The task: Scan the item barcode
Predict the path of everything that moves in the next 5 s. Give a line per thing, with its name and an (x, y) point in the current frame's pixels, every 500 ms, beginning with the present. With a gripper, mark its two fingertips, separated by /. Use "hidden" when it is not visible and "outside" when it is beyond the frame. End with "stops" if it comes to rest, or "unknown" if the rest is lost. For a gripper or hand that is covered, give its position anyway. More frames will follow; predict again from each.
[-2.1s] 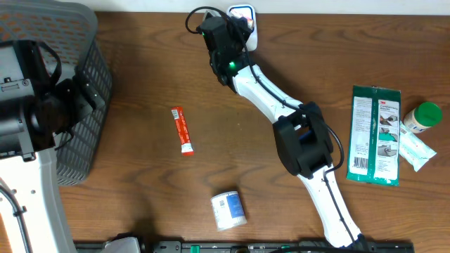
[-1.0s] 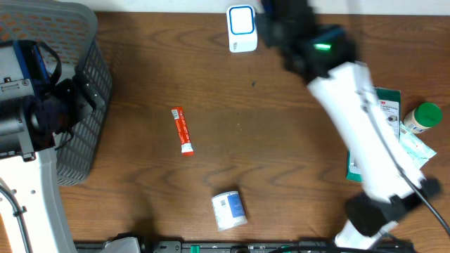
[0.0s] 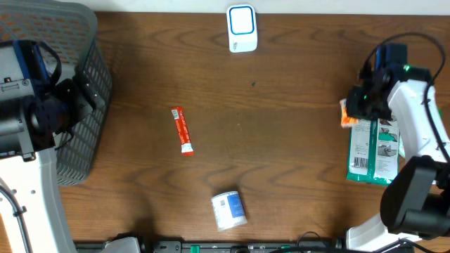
small orange tissue pack: (350, 113) (348, 124) (346, 132) stops
white and blue round container: (229, 210) (229, 210) (229, 210) (229, 210) (232, 209) (250, 200) (267, 188) hidden (315, 148) hidden (319, 145)
robot's right gripper: (353, 114)/(356, 115) (340, 125)/(374, 131) (322, 122)/(335, 126) (226, 156)/(226, 156) (206, 214)/(206, 214) (237, 209)/(237, 209) (248, 195)/(248, 195) (254, 158)/(254, 158) (272, 156)/(272, 156) (294, 142)/(294, 142) (295, 148)/(295, 148)

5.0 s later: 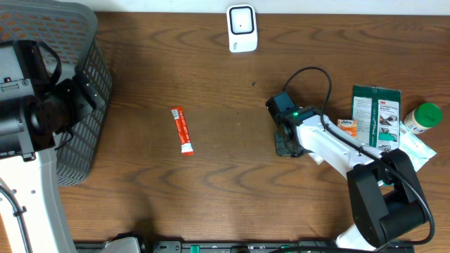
red stick sachet: (182, 131) (182, 131) (182, 131) (182, 131) (183, 131) (184, 131) (193, 126) (212, 110) (227, 94) (232, 85) (237, 76)
robot's left gripper: (49, 120)/(90, 94) (49, 120)/(90, 94) (49, 120)/(90, 94) (49, 120)/(90, 94) (49, 120)/(90, 94) (49, 120)/(90, 94) (49, 120)/(90, 94) (49, 120)/(90, 94) (49, 120)/(90, 93) (80, 105)/(100, 88) (138, 90)/(170, 85)
robot's right gripper: (295, 148)/(295, 148) (293, 148)/(293, 148) (249, 107)/(267, 103) (190, 118)/(206, 112) (183, 138)/(196, 132) (185, 140)/(194, 137) (196, 138)/(196, 138) (219, 125)/(219, 125) (239, 101)/(239, 101) (239, 99)/(239, 99) (246, 89)/(246, 89)

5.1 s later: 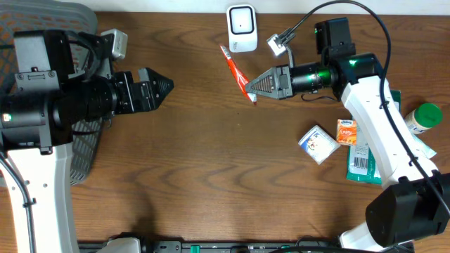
red stick sachet: (238, 74) (231, 76) (229, 78) (223, 73) (220, 69) (220, 68) (215, 66) (207, 62) hidden hidden hidden
robot's left gripper: (139, 87)/(172, 83) (170, 84)/(200, 84) (179, 86)/(206, 81) (212, 76)/(229, 76) (208, 72)/(225, 72) (218, 70)/(226, 71) (217, 69)/(218, 69) (209, 65)/(210, 66) (220, 34)/(221, 35) (228, 23)/(229, 24) outside
robot's right gripper: (245, 88)/(245, 88) (238, 89)/(238, 89) (234, 93)/(234, 93) (224, 88)/(224, 88) (223, 84)/(223, 84) (222, 84)/(222, 84) (221, 81)/(225, 81) (273, 61)/(280, 63) (323, 51)/(351, 65) (326, 50)/(355, 66) (326, 51)/(355, 66)

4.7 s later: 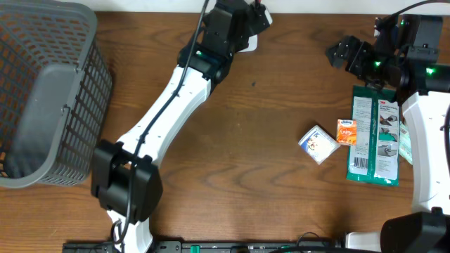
red stick sachet: hidden hidden (222, 14) (220, 28) (220, 30) (224, 26) (226, 22) (233, 33) (262, 104) (268, 119) (268, 119)
robot's left gripper: (229, 12)/(230, 13) outside (215, 18)/(216, 18) (218, 25)/(218, 26) (218, 27)/(219, 28) (222, 21)/(222, 22) (220, 12)/(221, 13) (232, 16)/(235, 19) (284, 67)/(287, 68) (310, 106)/(312, 107) (279, 92)/(286, 94)
robot's right gripper: (326, 50)/(355, 66) (326, 51)/(355, 66) (326, 51)/(355, 66) (327, 51)/(355, 66) (326, 51)/(355, 66) (326, 51)/(355, 66) (326, 51)/(355, 66) (327, 51)/(355, 66) (328, 47)/(356, 62) (419, 87)/(433, 121) (411, 100)/(437, 126)

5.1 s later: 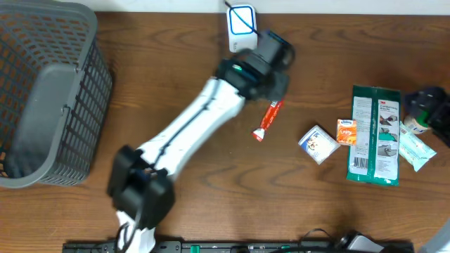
robot's left gripper: (267, 78)/(279, 81) (225, 55)/(255, 57) stops
robot's right gripper: (400, 95)/(427, 117) (375, 92)/(405, 107) (375, 92)/(405, 107) (383, 104)/(429, 115) (398, 129)/outside (360, 145)/(422, 140) (336, 137)/(386, 132) (318, 146)/(357, 140) stops

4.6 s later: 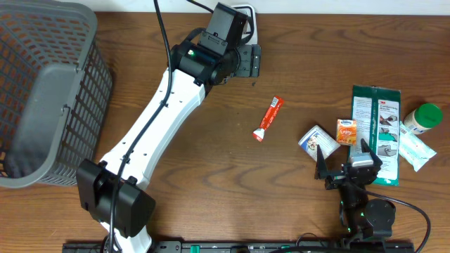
robot's left gripper: (224, 55)/(255, 57) (224, 55)/(255, 57) (222, 56)/(253, 58) (167, 42)/(202, 43) (64, 76)/(104, 63) (74, 123)/(108, 107) (90, 129)/(119, 116) (84, 134)/(115, 127) (100, 141)/(128, 133) (110, 148)/(138, 140) (111, 145)/(144, 143)

